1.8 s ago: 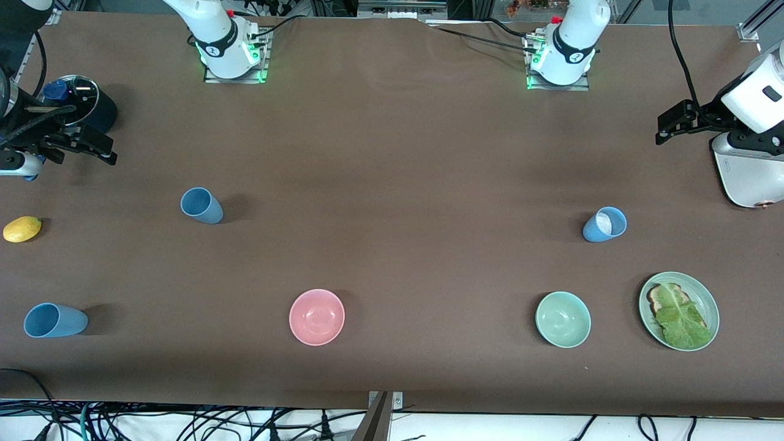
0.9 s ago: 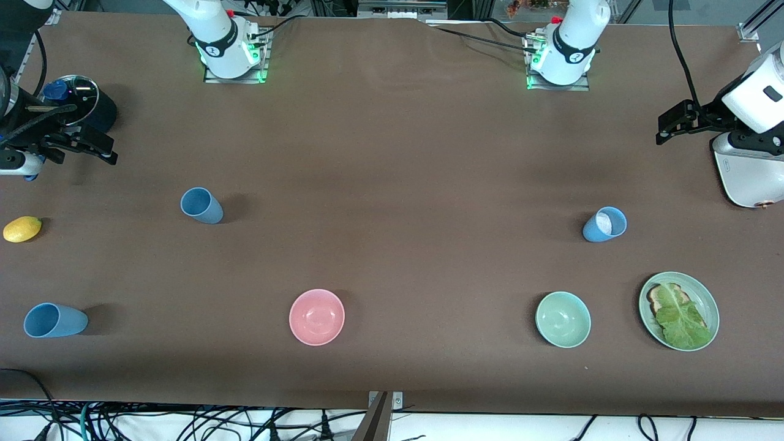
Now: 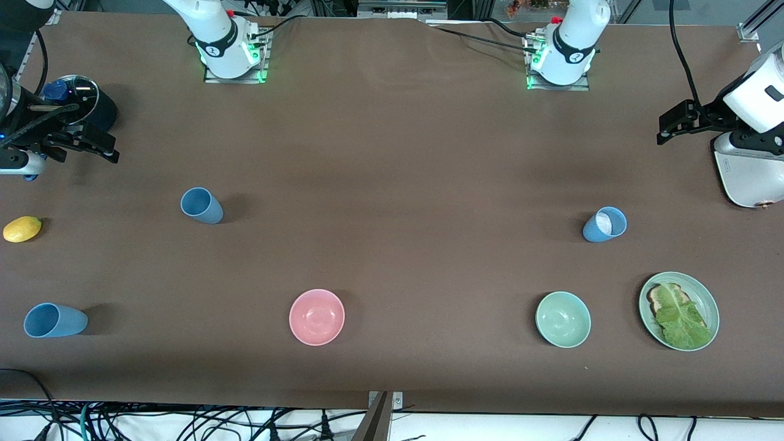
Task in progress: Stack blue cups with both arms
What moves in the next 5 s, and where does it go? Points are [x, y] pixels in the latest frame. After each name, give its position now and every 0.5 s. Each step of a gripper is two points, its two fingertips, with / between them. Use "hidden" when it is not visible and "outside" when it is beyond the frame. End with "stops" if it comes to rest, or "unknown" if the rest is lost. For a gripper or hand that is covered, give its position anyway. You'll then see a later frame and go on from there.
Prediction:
blue cup with white contents: [604, 224] [604, 224] [604, 224] [604, 224] [604, 224] [604, 224] [604, 224] [603, 224] [600, 224] [559, 223] [475, 213]
robot's left gripper: [660, 140]/[710, 146] [662, 140]/[712, 146] [662, 140]/[712, 146] [659, 147]/[708, 153] [639, 204]/[677, 207] [617, 228]/[651, 231] [611, 221]/[644, 225] [608, 222]/[626, 224] [612, 224]/[614, 225] [579, 226]/[581, 227] [484, 210]/[486, 209]
robot's right gripper: [66, 158]/[114, 159] [70, 154]/[118, 154] [69, 152]/[117, 153] [70, 152]/[118, 153] [69, 150]/[117, 151] [69, 150]/[118, 151] [71, 151]/[119, 152] [71, 151]/[119, 152] [63, 151]/[111, 152] [72, 152]/[120, 152] [84, 176]/[130, 174]

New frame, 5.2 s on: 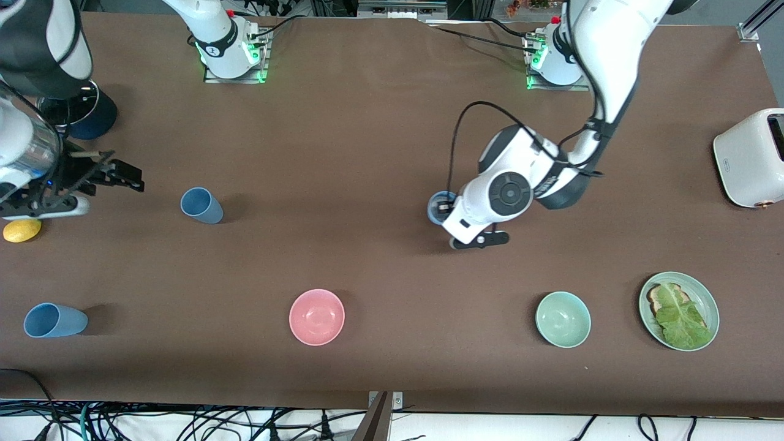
blue cup with white contents: [442, 208] [434, 208] [427, 207] [419, 207] stops
empty blue cup: [201, 205] [201, 205] [201, 205] [201, 205] [201, 205] [201, 205] [211, 206] [236, 205] [312, 190] [398, 179] [425, 179]
robot's left gripper: [455, 206]/[457, 206] [427, 209]/[431, 209] [422, 205]/[445, 201] [471, 190]/[510, 182] [552, 193]/[595, 190] [600, 182]/[647, 184] [633, 179]/[680, 177] [627, 162]/[673, 161] [645, 157]/[692, 159] stops
robot's right gripper: [95, 191]/[140, 188] [127, 209]/[166, 205] [143, 206]/[179, 203] [158, 202]/[188, 200] [169, 204]/[186, 202] [180, 204]/[182, 204] [181, 210]/[182, 210] [209, 207]/[210, 207] [290, 188]/[292, 188] [388, 170]/[390, 170] [418, 167]/[420, 167]

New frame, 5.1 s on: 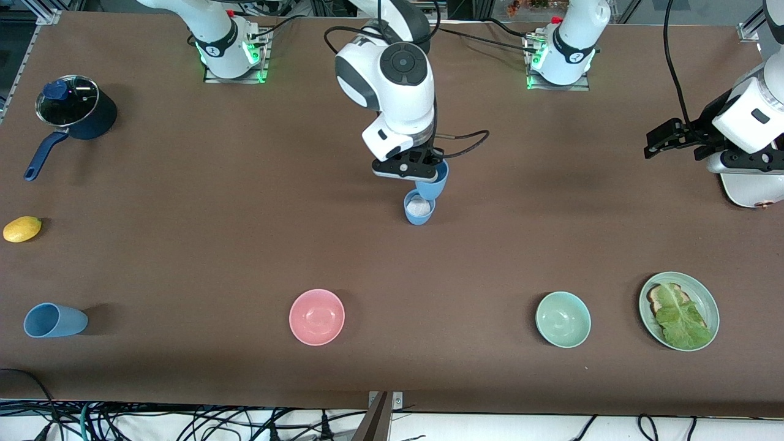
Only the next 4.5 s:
empty blue cup: [430, 179] [422, 190] [421, 193] [421, 196] stops
robot's right gripper: [414, 171]/[415, 172] [404, 182]/[405, 182] [404, 185]/[406, 185] [405, 187]/[406, 188] [404, 189]/[408, 190] [377, 195]/[406, 199] [249, 201]/[293, 205] [105, 166]/[152, 169] [97, 158]/[144, 159] [98, 158]/[145, 159]

